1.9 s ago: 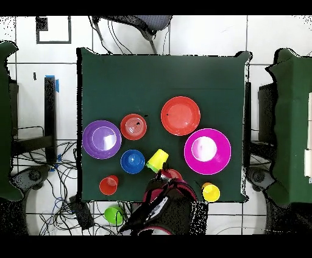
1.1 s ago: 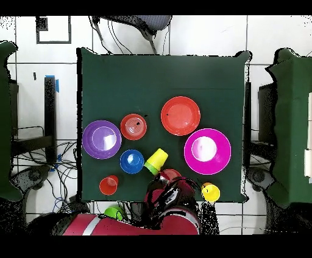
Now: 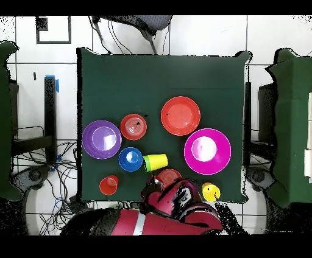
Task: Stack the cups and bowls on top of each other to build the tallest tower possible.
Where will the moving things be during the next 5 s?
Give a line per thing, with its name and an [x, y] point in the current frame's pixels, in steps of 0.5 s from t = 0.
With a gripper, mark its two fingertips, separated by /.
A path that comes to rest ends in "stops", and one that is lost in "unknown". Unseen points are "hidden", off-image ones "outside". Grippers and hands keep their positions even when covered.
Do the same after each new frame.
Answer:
gripper: [147, 181]/[152, 174] [144, 181]/[150, 174] [142, 183]/[147, 176] [136, 185]/[141, 177] [127, 173]/[133, 167] [133, 171]/[139, 165] [143, 174]/[149, 169] [148, 175]/[154, 170] [151, 176]/[156, 171] [151, 178]/[156, 173] [147, 180]/[152, 174]

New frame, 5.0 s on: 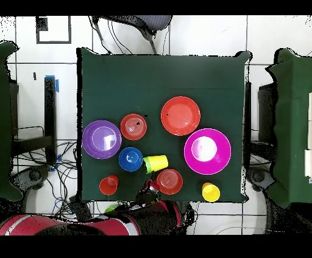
yellow cup: [158, 163] [158, 163] [158, 163] [158, 163] [158, 163] [160, 163] [161, 164] [162, 164] [162, 163] [164, 168] [164, 169]
green cup: [154, 164] [154, 164] [154, 164] [154, 164] [154, 164] [156, 164] [156, 165] [157, 165] [158, 165] [159, 169] [159, 170]
small red bowl: [170, 182] [170, 182] [170, 182] [170, 182] [170, 182] [170, 182] [170, 182] [170, 182] [170, 182] [179, 188] [180, 189]
gripper: [146, 179]/[151, 174] [144, 178]/[149, 172] [142, 177]/[148, 172] [142, 173]/[147, 168] [144, 169]/[150, 165] [149, 169]/[154, 165] [148, 171]/[153, 166] [151, 169]/[156, 165] [153, 170]/[157, 165] [159, 166]/[159, 166] [158, 166]/[158, 166]

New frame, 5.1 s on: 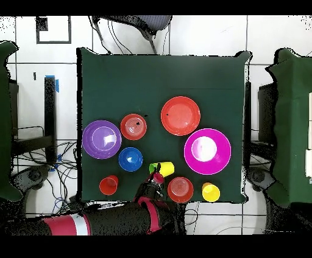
yellow cup: [164, 169] [162, 171] [158, 186] [151, 183] [143, 179] [139, 183] [135, 187] [134, 192] [130, 192] [127, 192] [125, 191]
green cup: [159, 170] [157, 172] [153, 187] [146, 184] [138, 180] [135, 184] [132, 188] [132, 193] [128, 194] [125, 193] [123, 193]
gripper: [158, 166]/[158, 166] [157, 167]/[157, 167] [155, 181]/[155, 181] [151, 179]/[151, 179] [144, 175]/[144, 175] [139, 175]/[139, 175] [136, 180]/[136, 180] [136, 186]/[136, 186] [134, 188]/[134, 188] [128, 188]/[128, 188] [127, 186]/[127, 186]

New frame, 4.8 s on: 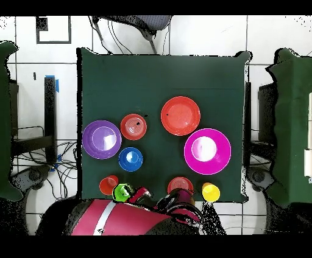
yellow cup: [124, 191] [125, 191] [126, 195] [129, 196] [129, 193] [129, 191] [131, 190] [133, 190] stops
green cup: [122, 193] [123, 193] [124, 197] [127, 199] [128, 195] [127, 193] [129, 192] [131, 192] stops
gripper: [127, 186]/[127, 186] [127, 186]/[127, 186] [129, 191]/[129, 191] [132, 193]/[132, 193] [132, 190]/[132, 190] [131, 188]/[131, 188] [133, 186]/[133, 186] [131, 189]/[135, 186] [130, 190]/[138, 184] stops

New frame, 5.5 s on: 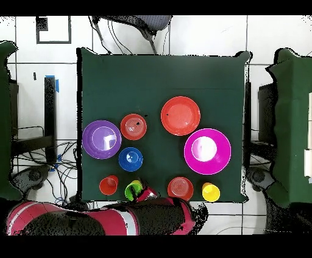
gripper: [133, 187]/[139, 180] [136, 184]/[143, 177] [144, 179]/[151, 173] [149, 178]/[155, 173] [152, 179]/[159, 174] [155, 180]/[161, 174] [157, 180]/[163, 175] [158, 178]/[165, 173] [159, 176]/[166, 171] [157, 172]/[163, 167] [159, 166]/[166, 161]

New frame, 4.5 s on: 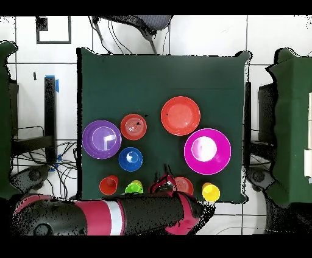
gripper: [157, 172]/[163, 167] [159, 166]/[166, 161] [161, 163]/[168, 158] [164, 162]/[171, 157] stops

